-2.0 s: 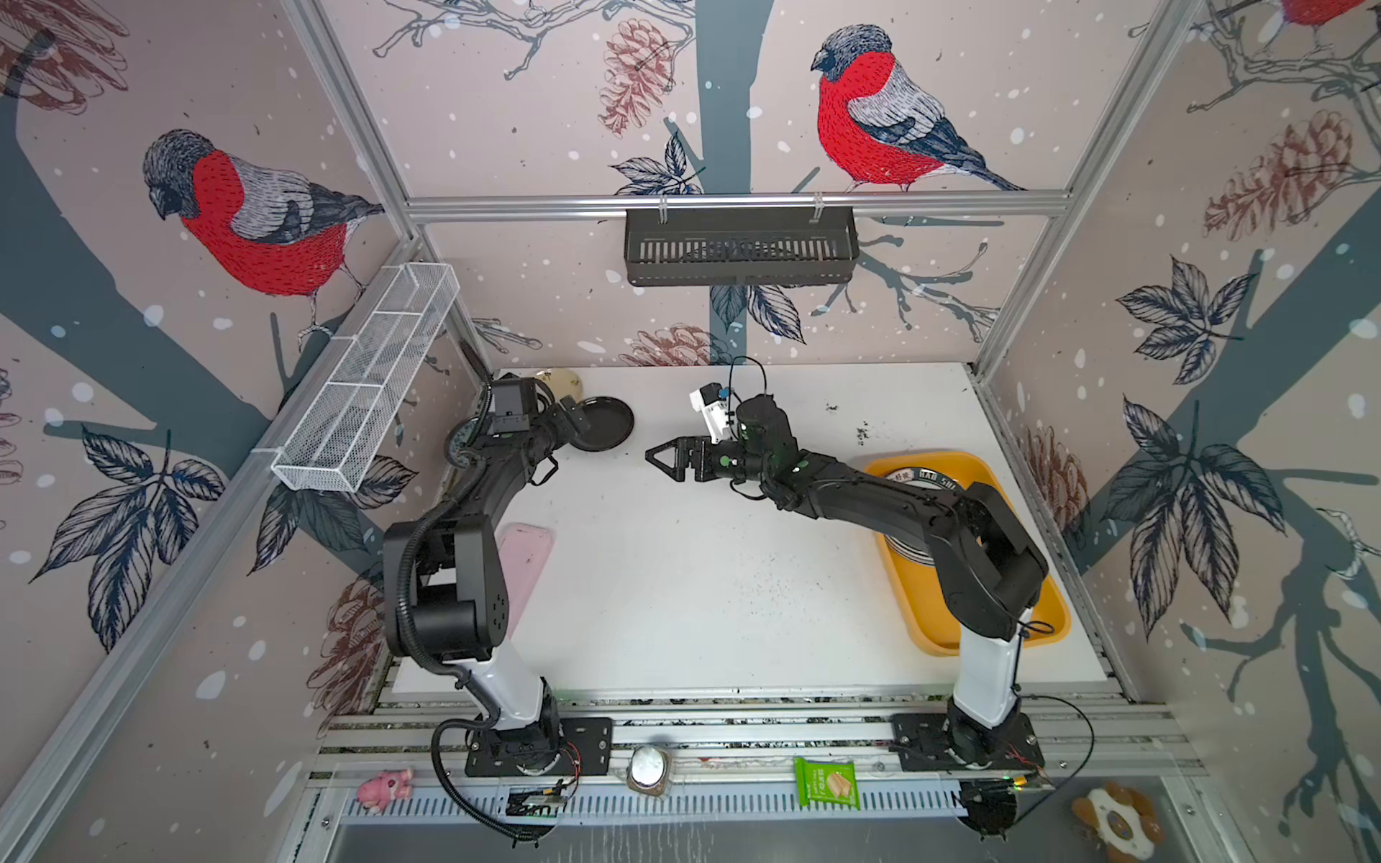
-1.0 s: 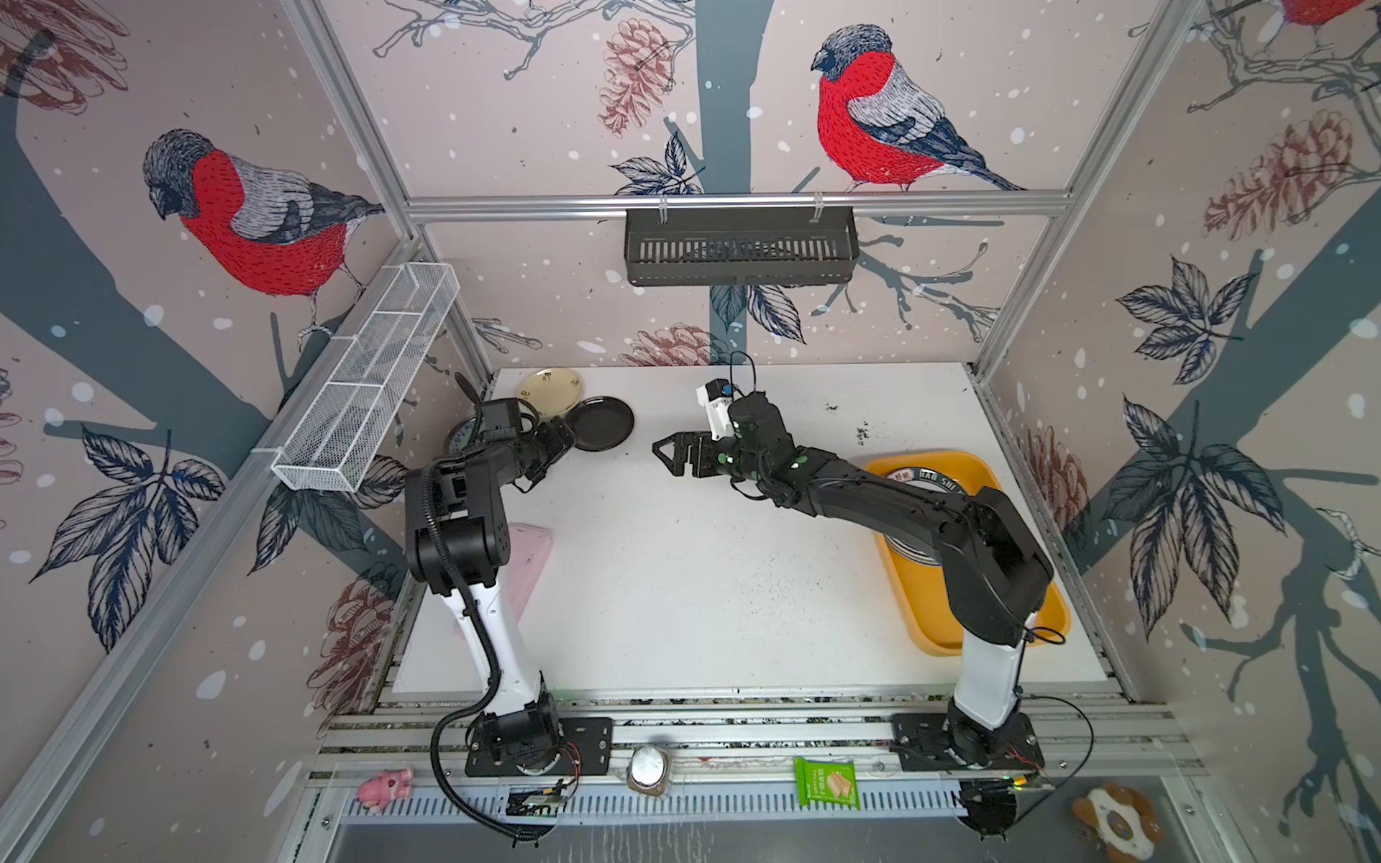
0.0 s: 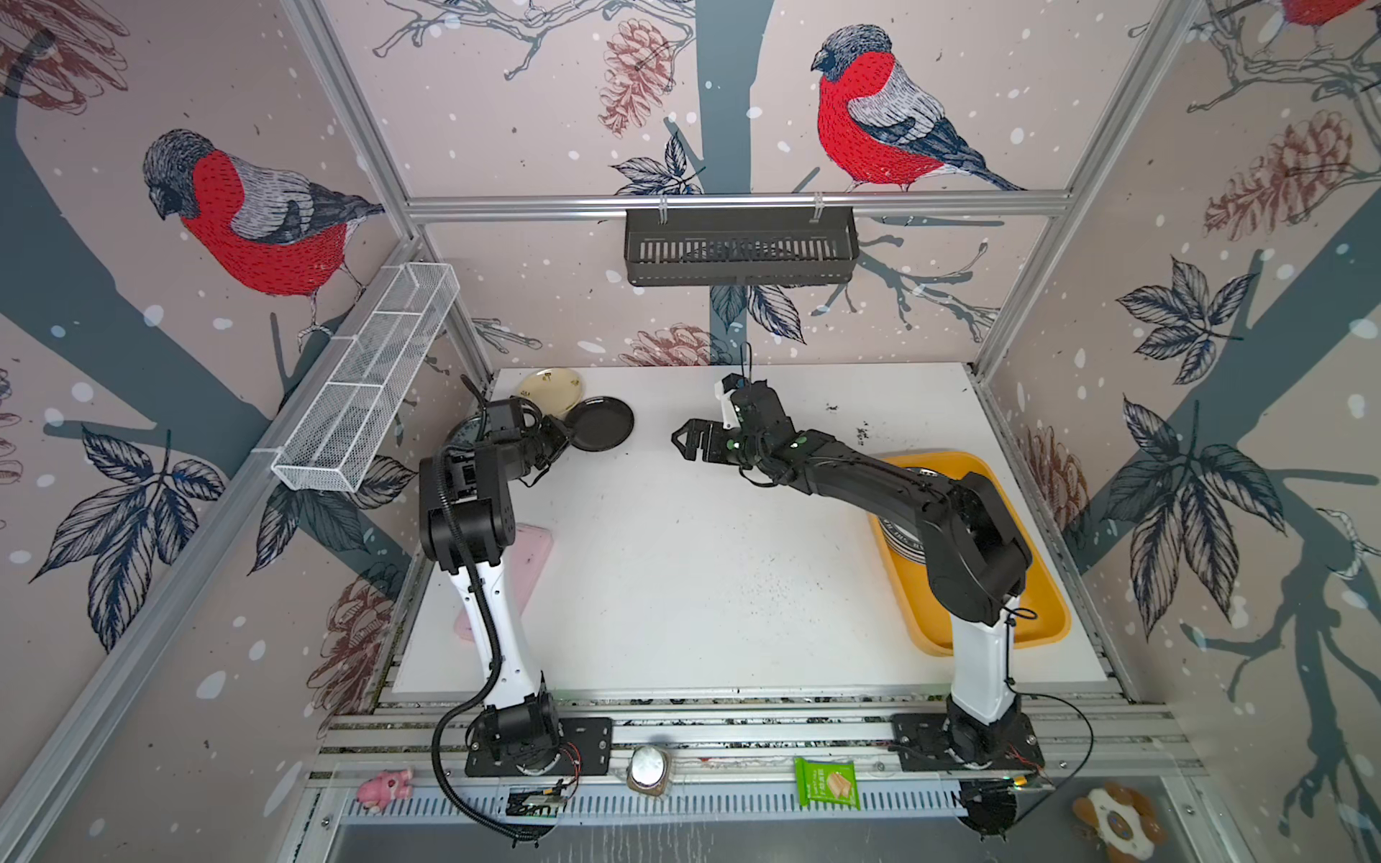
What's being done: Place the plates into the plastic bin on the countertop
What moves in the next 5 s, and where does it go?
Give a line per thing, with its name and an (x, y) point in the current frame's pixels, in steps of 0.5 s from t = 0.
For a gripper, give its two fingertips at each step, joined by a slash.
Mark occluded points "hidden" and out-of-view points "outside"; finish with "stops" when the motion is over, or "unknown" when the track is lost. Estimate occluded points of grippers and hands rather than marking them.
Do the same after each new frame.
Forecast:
black plate: (600, 423) (603, 427) (603, 427) (620, 423) (654, 431) (671, 453) (687, 472) (715, 493) stops
robot's left gripper: (569, 438)/(577, 429) (574, 438)/(575, 436) (574, 443)/(576, 441) (589, 433)/(591, 431) (617, 430)/(619, 428) (630, 438)/(632, 437) (648, 467)/(650, 466) (679, 484)/(681, 483) stops
robot's right gripper: (671, 438)/(711, 443) (675, 444)/(716, 450) (673, 446)/(713, 453) (678, 437)/(718, 444) (703, 419)/(742, 427) (735, 415)/(776, 426) (761, 427)/(804, 443) (748, 449)/(791, 465) (742, 475)/(772, 484) (748, 495)/(761, 500) (752, 492)/(754, 493)

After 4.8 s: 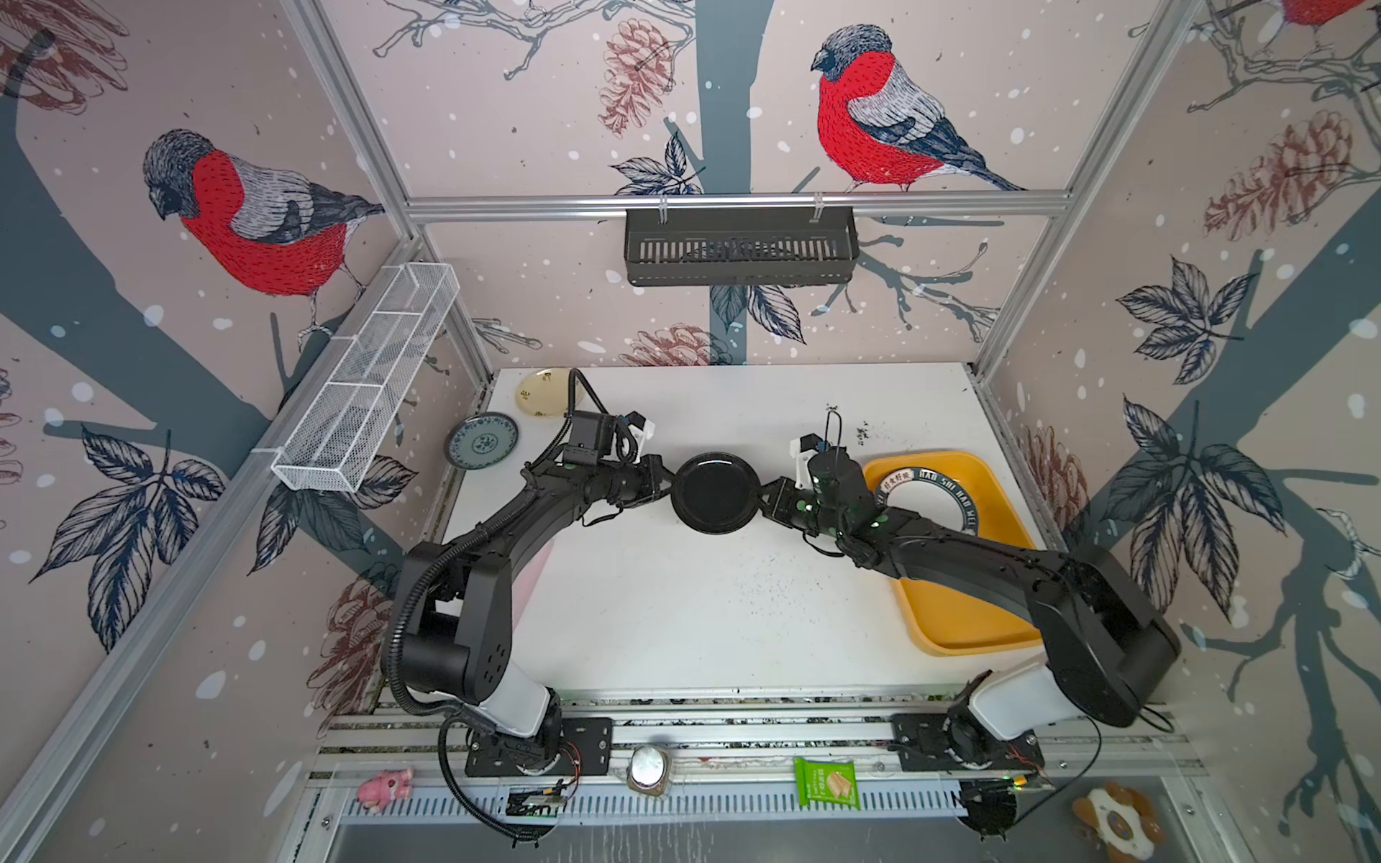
black plate: (716, 492) (724, 488) (738, 480) (783, 465) (854, 467) (917, 485) (924, 498) (923, 508) stops
robot's left gripper: (679, 483)/(682, 482) (669, 485)/(694, 475) (663, 484)/(696, 471) (672, 486)/(702, 474) (706, 500)/(734, 496) (723, 511)/(751, 514) stops
robot's right gripper: (750, 493)/(754, 495) (754, 490)/(756, 492) (768, 484)/(770, 485) (813, 471)/(815, 473) (889, 485)/(891, 487) (948, 508)/(950, 511) (956, 524)/(958, 527) (949, 529)/(951, 532) (954, 532)/(956, 535) (957, 526)/(963, 541) (968, 507)/(987, 545)

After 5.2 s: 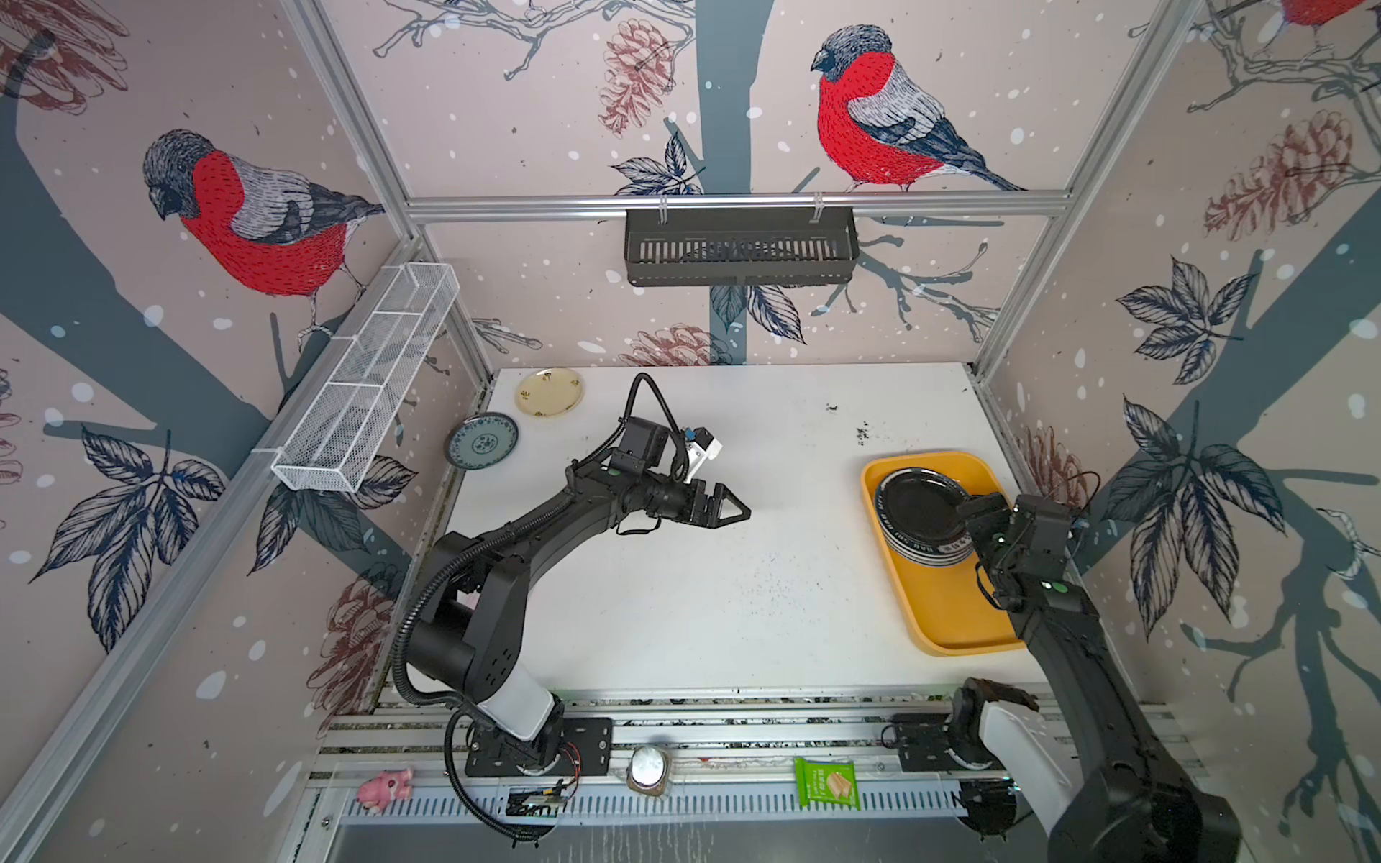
robot's left gripper: (719, 510)/(749, 514) (716, 509)/(747, 513) (713, 507)/(745, 511) (675, 493)/(709, 485) (613, 494)/(646, 469) (564, 465)/(591, 433) (545, 440)/(562, 405) (544, 424)/(554, 392) (550, 419)/(551, 416) (554, 420)/(555, 418) (563, 429)/(564, 427)
robot's right gripper: (970, 497)/(992, 542) (936, 462)/(967, 504) (905, 448)/(938, 483) (812, 432)/(848, 453) (736, 436)/(767, 447) (735, 446)/(764, 455) (721, 456)/(754, 461) (725, 456)/(760, 462) (731, 452)/(767, 461) (738, 455)/(774, 465) (741, 458)/(777, 468)

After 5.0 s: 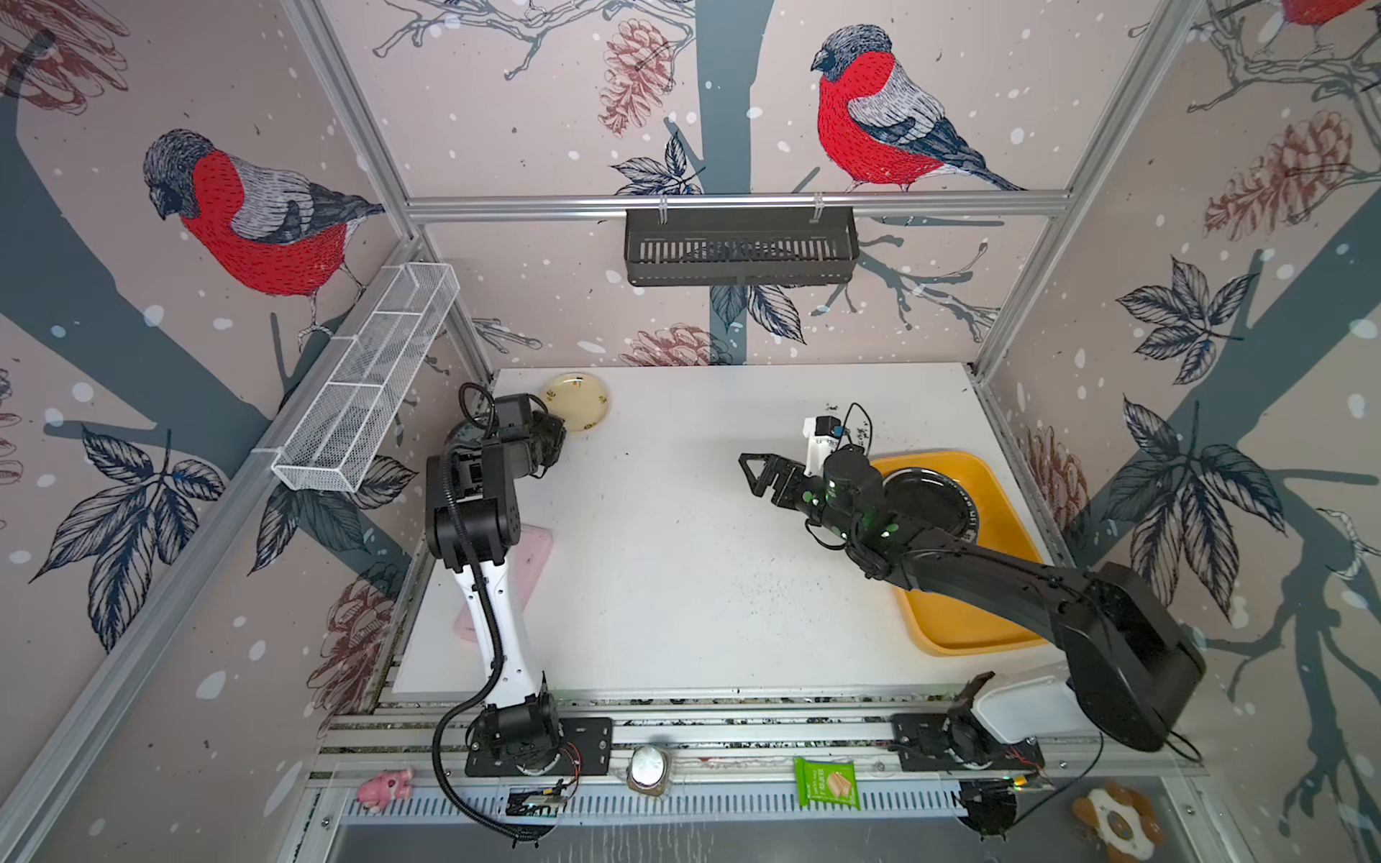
cream plate: (574, 401) (605, 403) (637, 405) (669, 418) (691, 425) (705, 432) (709, 437) (718, 438) (752, 438) (814, 438) (886, 468)
robot's left gripper: (563, 430)/(564, 427) (589, 432)/(590, 430) (611, 425)/(612, 423) (636, 438)/(638, 436) (655, 444)/(656, 443) (670, 446)/(672, 445) (668, 450)/(676, 445) (658, 456)/(685, 438) (660, 457)/(686, 440) (698, 466)/(725, 458) (723, 479)/(750, 484)
robot's right gripper: (741, 458)/(777, 468) (749, 461)/(785, 471) (755, 457)/(790, 468) (748, 439)/(785, 452) (733, 430)/(768, 443) (740, 436)/(757, 441) (743, 442)/(746, 443) (750, 443)/(753, 444) (776, 441)/(779, 443) (842, 450)/(844, 452) (919, 494)/(921, 497)

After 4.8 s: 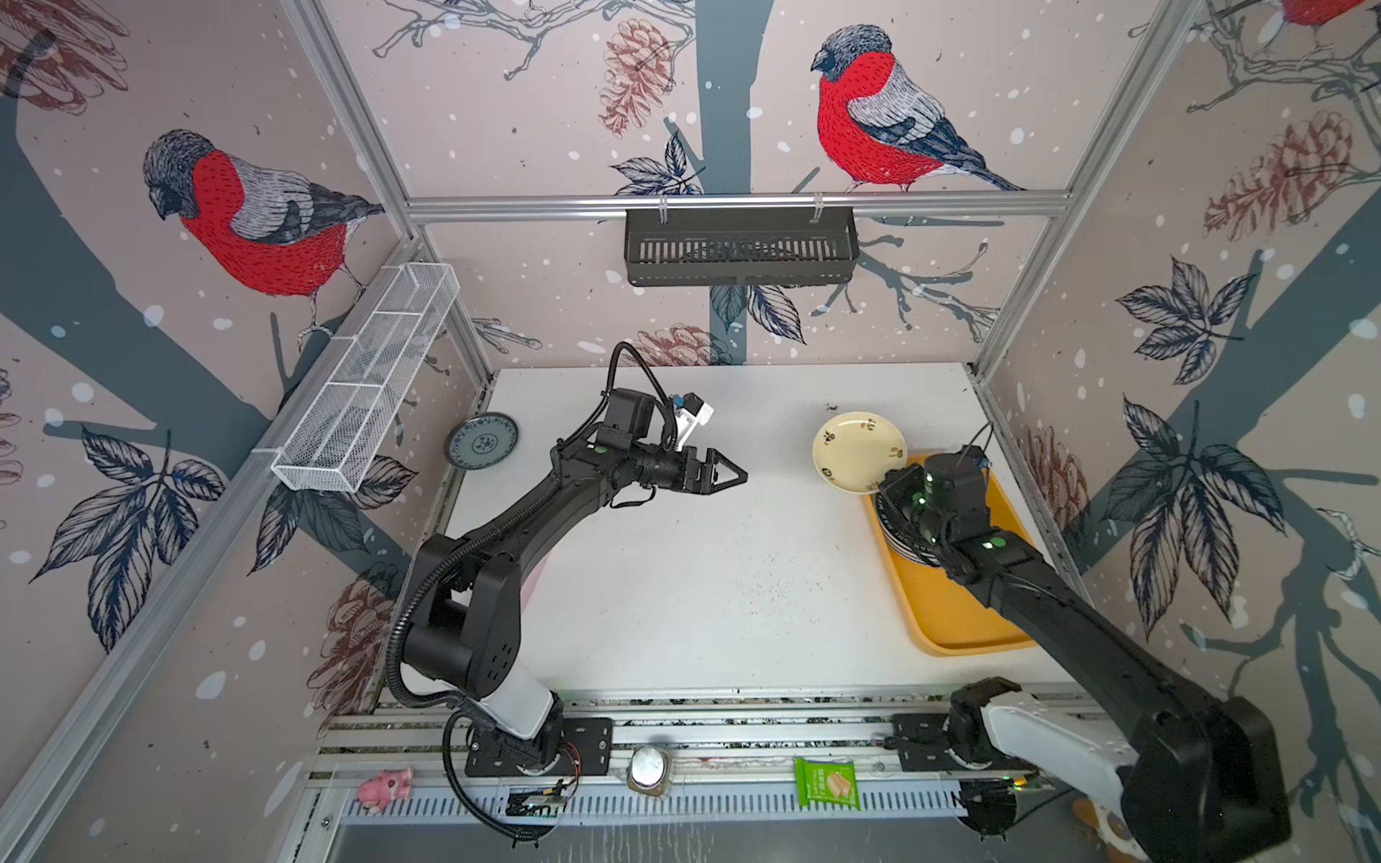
cream plate: (859, 451) (928, 494) (936, 503) (933, 503) stops
robot's right gripper: (890, 473)/(892, 476) (953, 521)/(955, 525) (963, 531)/(965, 534) (959, 524)/(960, 528) (955, 526)/(956, 530) (953, 525)/(956, 532) (952, 521)/(959, 535) (949, 513)/(964, 543) (943, 506)/(960, 539) (934, 497)/(955, 533) (941, 493)/(964, 534)

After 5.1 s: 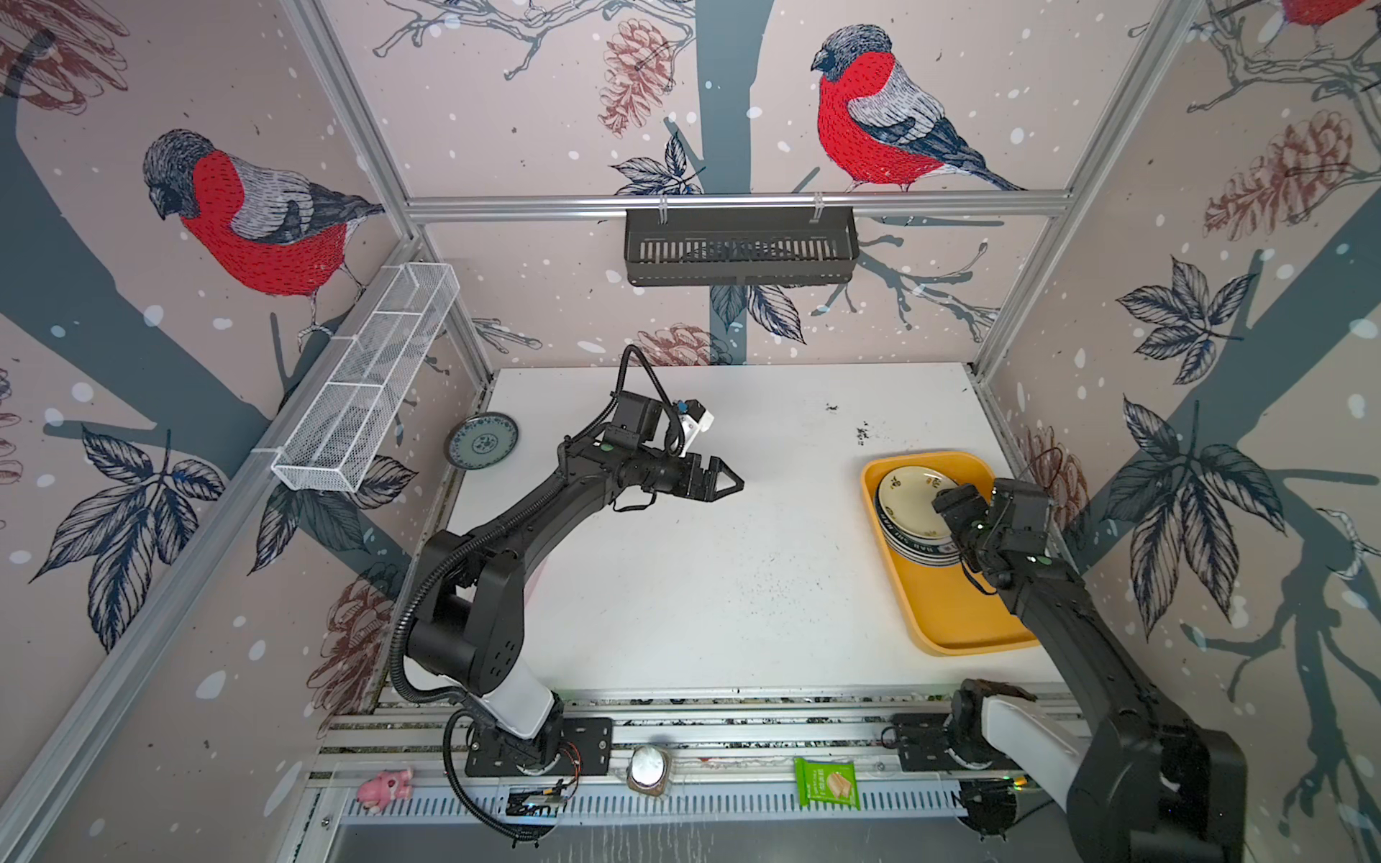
robot's left gripper: (709, 480)/(742, 485) (681, 475)/(718, 472) (643, 473)/(678, 457) (577, 482)/(606, 451) (518, 492)/(538, 452) (487, 504)/(498, 461) (484, 502)/(489, 462) (483, 487)/(484, 453) (485, 477)/(484, 448) (489, 472)/(488, 465) (494, 470)/(493, 468)
robot's right gripper: (941, 493)/(965, 533) (925, 465)/(954, 507) (859, 438)/(893, 466) (768, 441)/(808, 452) (734, 442)/(772, 448) (679, 453)/(711, 450) (678, 452)/(709, 446) (694, 468)/(727, 464) (699, 461)/(734, 460) (716, 459)/(753, 464) (722, 463)/(759, 470)

